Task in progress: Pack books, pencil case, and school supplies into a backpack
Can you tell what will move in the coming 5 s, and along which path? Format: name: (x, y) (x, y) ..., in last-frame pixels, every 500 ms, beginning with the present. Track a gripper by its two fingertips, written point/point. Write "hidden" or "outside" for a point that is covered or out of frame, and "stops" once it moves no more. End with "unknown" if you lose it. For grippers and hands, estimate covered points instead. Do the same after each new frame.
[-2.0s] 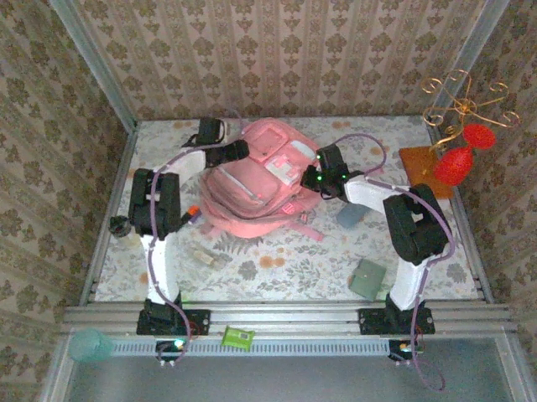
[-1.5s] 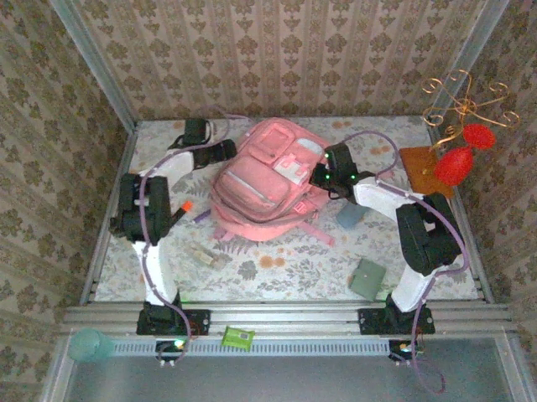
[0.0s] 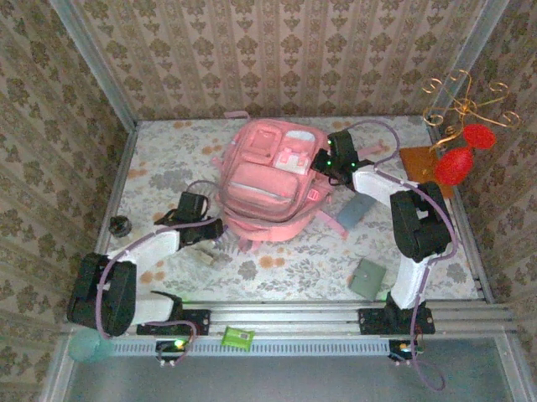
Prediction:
pink backpack: (274, 180) (275, 179) (276, 179) (273, 180) (274, 181) (281, 175) (285, 172) (288, 172) (293, 174) (289, 173) (283, 171)
purple pen: (213, 231) (208, 229) (202, 227) stops
left gripper: (222, 232)/(221, 226) (217, 233)/(215, 227) (211, 234)/(209, 228) (211, 228)/(210, 222) (234, 219)/(233, 213) (247, 194)/(245, 189) (258, 190)/(256, 184) (278, 205)/(277, 197) (285, 203)/(285, 195) stops
right gripper: (312, 167)/(314, 161) (314, 166)/(315, 160) (315, 165)/(317, 159) (312, 171)/(314, 165) (312, 177)/(314, 171) (314, 180)/(316, 174) (318, 174)/(319, 167) (324, 167)/(326, 160) (327, 179)/(329, 173) (322, 181)/(323, 175) (314, 179)/(315, 173)

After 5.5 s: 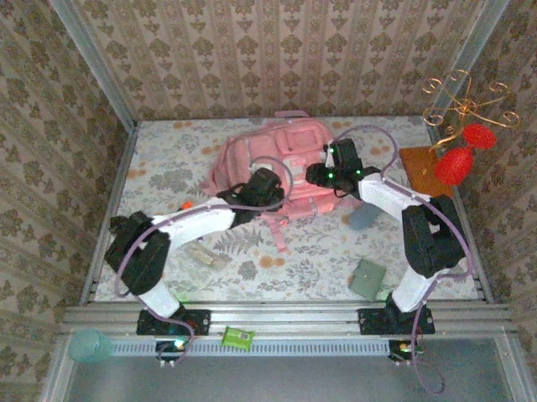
left gripper: (282, 205)/(283, 199) (293, 211)/(295, 206) (297, 213)/(299, 208) (296, 213)/(298, 208) (294, 212)/(296, 207) (291, 212)/(293, 207) (288, 211)/(290, 206) (285, 210)/(287, 205) (273, 210)/(275, 205) (260, 209)/(261, 204) (261, 207)/(262, 202)
right gripper: (306, 178)/(307, 172) (310, 178)/(311, 172) (311, 178)/(312, 172) (311, 178)/(312, 173) (311, 182)/(313, 176) (311, 185)/(313, 180) (309, 187)/(311, 181) (307, 188)/(309, 183) (310, 187)/(311, 182) (315, 179)/(317, 174) (313, 172)/(315, 167)

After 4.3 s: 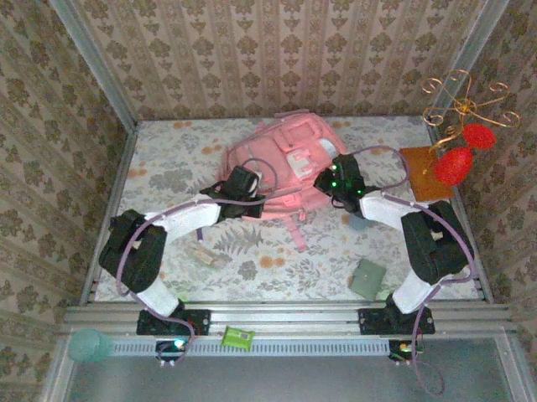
left gripper: (261, 211)/(263, 206) (258, 206)/(259, 201) (265, 209)/(267, 204) (273, 211)/(274, 206) (275, 213)/(277, 208) (263, 211)/(264, 206) (271, 213)/(273, 208) (275, 219)/(277, 214) (277, 222)/(278, 217) stops
right gripper: (315, 186)/(316, 181) (316, 168)/(318, 162) (308, 178)/(310, 173) (300, 188)/(302, 183) (296, 196)/(299, 190) (311, 191)/(314, 185) (313, 186)/(315, 180) (296, 198)/(299, 193) (296, 201)/(299, 195) stops

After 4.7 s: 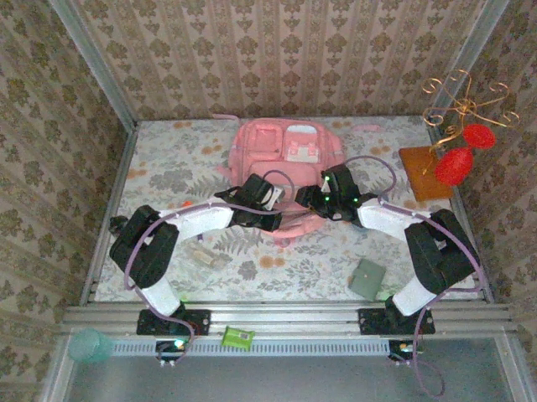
left gripper: (277, 224)/(279, 219) (279, 222)/(281, 217) (281, 221)/(283, 216) (282, 221)/(284, 216) (279, 224)/(281, 219) (265, 218)/(267, 213) (255, 211)/(256, 206) (249, 202)/(251, 197) (245, 192)/(247, 187) (243, 184)/(244, 179) (242, 176)/(242, 171)
right gripper: (296, 201)/(299, 195) (297, 204)/(299, 198) (298, 207)/(300, 201) (301, 209)/(302, 203) (310, 208)/(313, 202) (320, 197)/(323, 191) (326, 190)/(329, 184) (327, 187)/(329, 181) (327, 183)/(329, 177) (323, 175)/(325, 169) (319, 168)/(321, 162)

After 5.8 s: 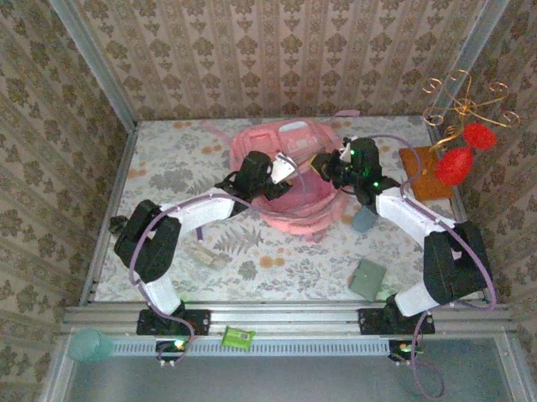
blue-gray pencil case: (369, 212) (369, 211) (369, 211) (366, 205) (337, 193) (292, 181) (284, 174) stops
green wallet-style notebook: (367, 279) (367, 279) (367, 279) (367, 279) (367, 279) (367, 279) (367, 279) (367, 279) (366, 279) (364, 280) (356, 275)
left gripper: (288, 191)/(289, 185) (281, 187)/(283, 181) (274, 183)/(277, 177) (270, 179)/(272, 173) (269, 173)/(270, 167) (270, 164)/(271, 158) stops
right gripper: (310, 165)/(313, 159) (335, 188)/(327, 178) (359, 211)/(340, 198) (368, 216)/(349, 204) (335, 199)/(326, 193) (288, 185)/(283, 178) (285, 178)/(285, 169) (347, 233)/(323, 219) (386, 270)/(345, 255) (386, 272)/(348, 258) (378, 270)/(340, 258)

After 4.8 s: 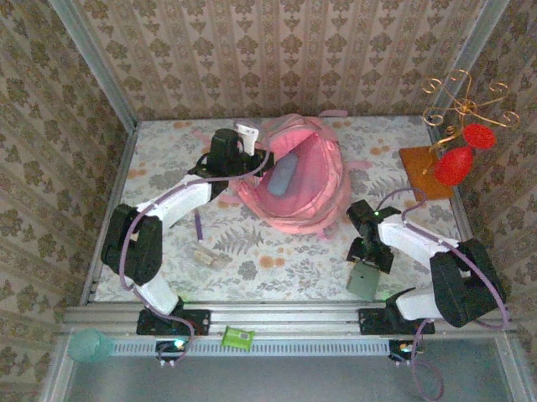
pink backpack: (292, 173) (291, 173) (290, 173) (290, 173) (290, 173) (288, 173) (288, 173) (289, 175) (298, 188) stops
green wallet-style notebook: (363, 281) (344, 267) (326, 253) (332, 244) (323, 216) (298, 171) (302, 170) (299, 168) (310, 186) hidden hidden
left gripper: (274, 162)/(274, 157) (273, 162)/(273, 156) (272, 162)/(272, 156) (272, 162)/(272, 156) (272, 162)/(272, 157) (273, 162)/(273, 156) (272, 161)/(272, 155) (278, 167)/(279, 161) (305, 195)/(309, 185) (280, 197)/(282, 188) (258, 195)/(258, 187)
right gripper: (386, 272)/(349, 260) (365, 266)/(327, 255) (344, 260)/(305, 251) (337, 253)/(316, 245) (317, 225)/(311, 216) (288, 178)/(289, 167) (292, 184)/(293, 174) (291, 178)/(293, 170) (330, 196)/(333, 184) (324, 199)/(327, 186) (314, 199)/(316, 186)

